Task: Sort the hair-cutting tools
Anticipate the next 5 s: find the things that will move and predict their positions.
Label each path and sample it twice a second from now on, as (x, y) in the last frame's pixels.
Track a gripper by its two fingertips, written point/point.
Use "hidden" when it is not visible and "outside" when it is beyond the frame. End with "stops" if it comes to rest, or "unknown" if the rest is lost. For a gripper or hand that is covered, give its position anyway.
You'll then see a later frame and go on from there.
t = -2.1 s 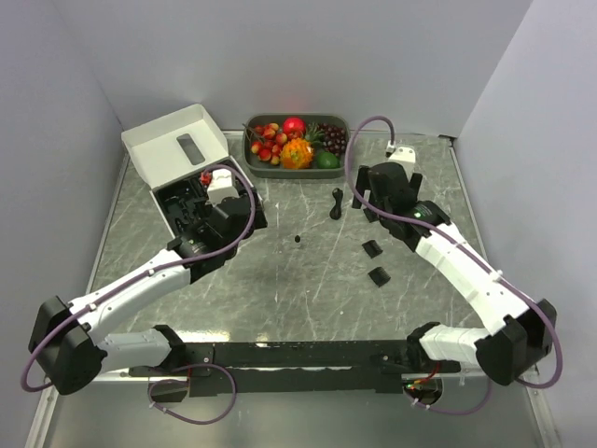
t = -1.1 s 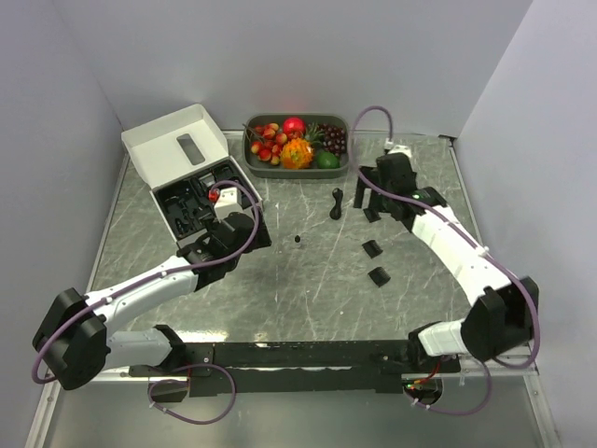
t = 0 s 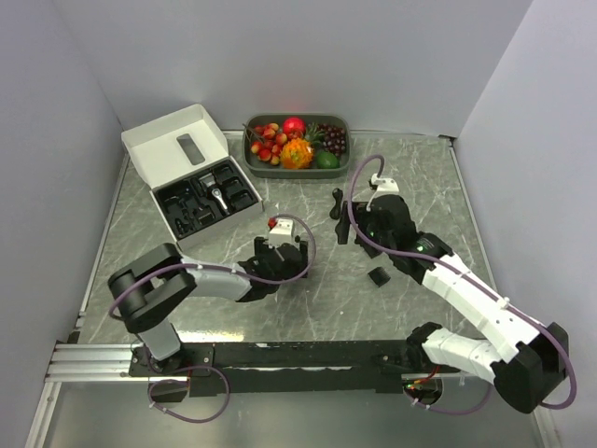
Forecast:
small oil bottle with black cap: (298, 241) hidden hidden hidden hidden hidden hidden hidden hidden hidden (178, 230)
robot's left gripper: (274, 256)/(303, 259) (279, 251)/(308, 254) (285, 245)/(311, 244) (287, 239)/(305, 237) (292, 239)/(297, 239) (286, 237)/(291, 236) (239, 211)/(244, 209) (204, 211)/(210, 208) (186, 219)/(192, 215) (182, 237)/(189, 233) (179, 238)/(187, 233)
robot's right gripper: (337, 228)/(367, 227) (335, 238)/(364, 236) (333, 244)/(362, 242) (330, 244)/(359, 240) (328, 247)/(357, 243) (326, 250)/(355, 246) (312, 238)/(341, 233) (291, 244)/(319, 236) (283, 256)/(309, 246) stops

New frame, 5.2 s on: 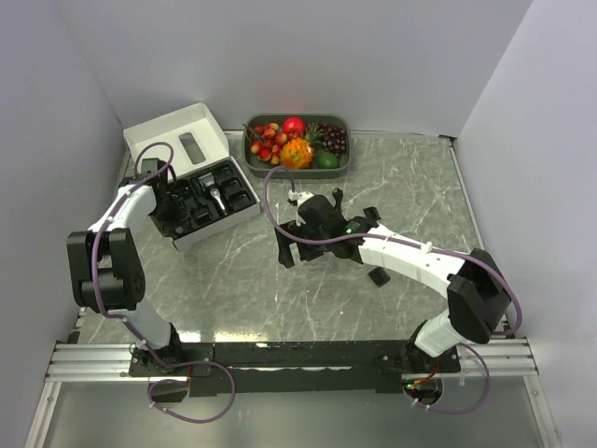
robot's left gripper: (176, 237)/(184, 232) (175, 236)/(183, 232) (167, 234)/(181, 226) (167, 230)/(178, 225) (170, 228)/(174, 226) (167, 225)/(170, 223) (164, 223)/(168, 221) (166, 224)/(169, 222) stops

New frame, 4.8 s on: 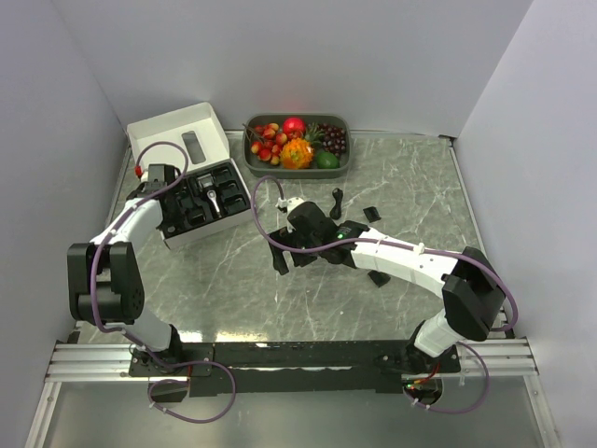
robot's left gripper: (167, 226)/(170, 224) (169, 228)/(172, 227) (166, 227)/(177, 223) (166, 224)/(173, 221) (167, 217)/(169, 217) (166, 218)/(168, 217) (164, 219)/(165, 219) (165, 220)/(167, 219) (163, 213)/(167, 211) (150, 219)/(165, 209) (144, 224)/(159, 210)
robot's right gripper: (275, 266)/(301, 253) (275, 266)/(301, 253) (274, 267)/(300, 253) (273, 269)/(299, 255) (272, 270)/(297, 255) (272, 269)/(298, 255) (272, 270)/(298, 256) (273, 269)/(299, 255) (274, 269)/(300, 254) (264, 228)/(293, 216) (255, 191)/(282, 184)

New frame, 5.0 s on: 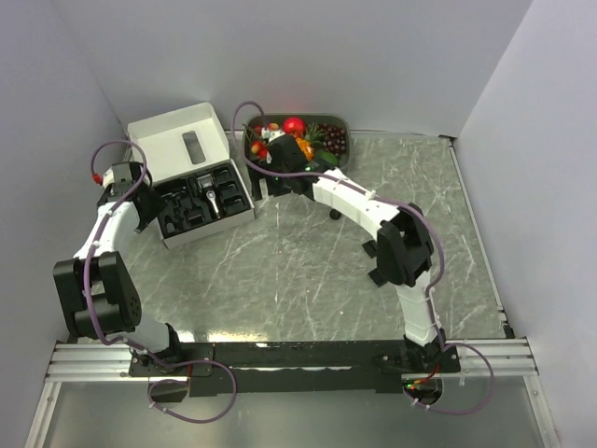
white hair clipper kit box with open lid: (190, 175) (190, 175) (190, 175) (191, 176) (196, 191) (212, 203) (222, 211) stops
small oil bottle with black cap: (170, 226) (170, 226) (170, 226) hidden (189, 249) (202, 263) (207, 271) stops
robot's left gripper: (145, 224)/(160, 210) (154, 229)/(167, 213) (157, 237)/(169, 220) (161, 239)/(173, 223) (155, 235)/(167, 217) (162, 237)/(175, 221) (179, 242)/(194, 227) (178, 241)/(193, 226) (177, 238)/(192, 223) (180, 239)/(195, 224) (182, 240)/(198, 226)
robot's right gripper: (254, 193)/(281, 186) (241, 197)/(267, 190) (232, 205)/(255, 198) (245, 204)/(249, 203) (261, 215)/(261, 215) (279, 231)/(280, 231) (290, 243)/(291, 242) (280, 250)/(302, 243) (311, 207)/(337, 207) (317, 193)/(341, 196) (324, 195)/(346, 199)

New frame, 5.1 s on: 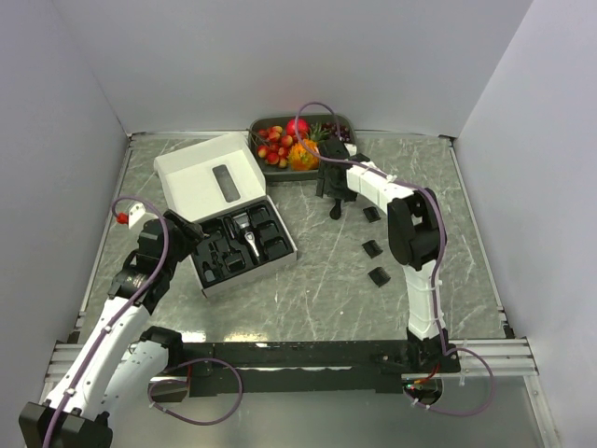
bundled black cable: (337, 203) (334, 203) (320, 206) (276, 208) (233, 214) (206, 219) (205, 235) stops
robot's left gripper: (183, 240)/(198, 226) (182, 240)/(198, 226) (181, 240)/(196, 226) (172, 236)/(188, 222) (164, 240)/(181, 226) (162, 243)/(179, 228) (161, 243)/(179, 229) (161, 243)/(179, 229) (167, 243)/(184, 228) (173, 240)/(189, 224) (174, 239)/(189, 223)
robot's right gripper: (324, 196)/(346, 200) (333, 203)/(337, 203) (332, 202)/(334, 202) (276, 204)/(277, 204) (225, 206)/(226, 205) (208, 225)/(210, 222) (203, 232)/(207, 227) (206, 233)/(211, 225) (253, 192)/(267, 184) (261, 169)/(278, 163) (246, 164)/(264, 158)

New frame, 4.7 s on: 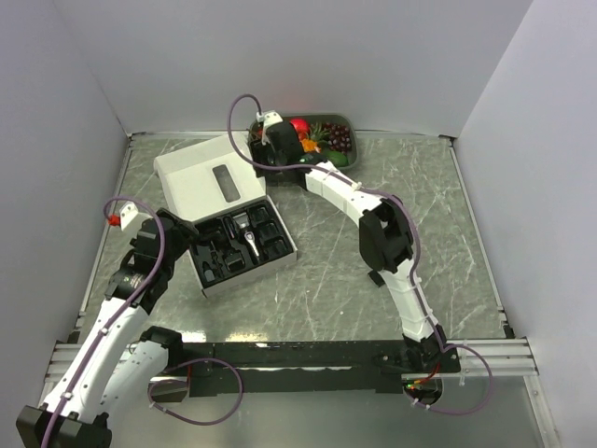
white hair clipper kit box with open lid: (225, 213) (225, 213) (225, 213) (225, 213) (225, 214) (225, 215) (236, 206) (253, 195) (272, 183) stops
small oil bottle with black cap: (209, 273) (209, 273) (209, 273) (209, 273) (209, 275) (208, 276) (212, 269) (221, 257) (235, 240) (237, 238) (239, 237)
bundled black cable: (208, 238) (208, 238) (208, 238) (208, 238) (208, 239) (208, 241) (216, 234) (229, 222) (248, 207) (249, 205) (251, 204)
robot's right gripper: (254, 167)/(271, 160) (246, 165)/(262, 158) (252, 163)/(256, 161) (256, 160)/(256, 160) (256, 163)/(256, 163) (258, 163)/(258, 163) (274, 165)/(274, 165) (295, 160)/(295, 160) (322, 152)/(322, 152) (314, 155)/(326, 151) (347, 152)/(368, 154)

